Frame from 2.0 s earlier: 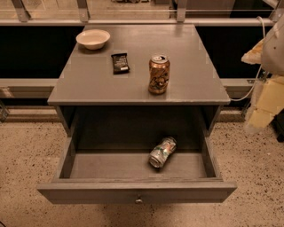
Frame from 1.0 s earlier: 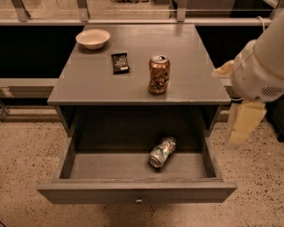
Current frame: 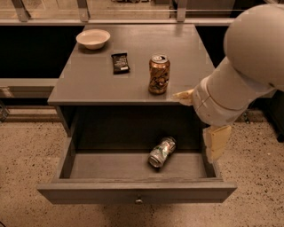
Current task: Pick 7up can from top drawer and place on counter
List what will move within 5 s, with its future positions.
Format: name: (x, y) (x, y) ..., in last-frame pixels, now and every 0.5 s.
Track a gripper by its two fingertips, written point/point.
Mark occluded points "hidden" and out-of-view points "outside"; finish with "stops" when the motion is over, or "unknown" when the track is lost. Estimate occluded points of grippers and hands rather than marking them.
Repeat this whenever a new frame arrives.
silver and green 7up can: (162, 152) (162, 152) (162, 152) (162, 152) (162, 152) (162, 152) (162, 152) (163, 151) (164, 146) (171, 140) (187, 130)
robot gripper with yellow fingers: (173, 96)/(210, 162) (162, 122)/(217, 172) (157, 131)/(216, 172) (146, 134)/(204, 169) (132, 138)/(184, 164) (131, 142)/(178, 166) (134, 145)/(175, 171) (144, 149)/(169, 167) (147, 145)/(169, 162) (155, 138)/(174, 157) (169, 127)/(187, 149)

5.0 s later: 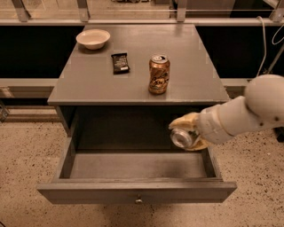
silver and green 7up can: (187, 130) (211, 109) (217, 75) (191, 70) (175, 75) (175, 80) (176, 80) (177, 81) (179, 82) stops
orange soda can: (159, 74) (159, 74) (159, 74) (158, 74) (154, 73) (152, 73) (152, 73) (152, 73) (150, 73) stops
robot gripper with yellow fingers: (169, 127)/(187, 149) (191, 106)/(214, 130) (197, 74)/(223, 98) (174, 74)/(200, 89) (160, 85)/(186, 90) (160, 90)/(187, 92) (161, 91)/(188, 92) (159, 90)/(192, 92) (155, 88)/(202, 91) (154, 84)/(212, 90) (164, 75)/(222, 89)

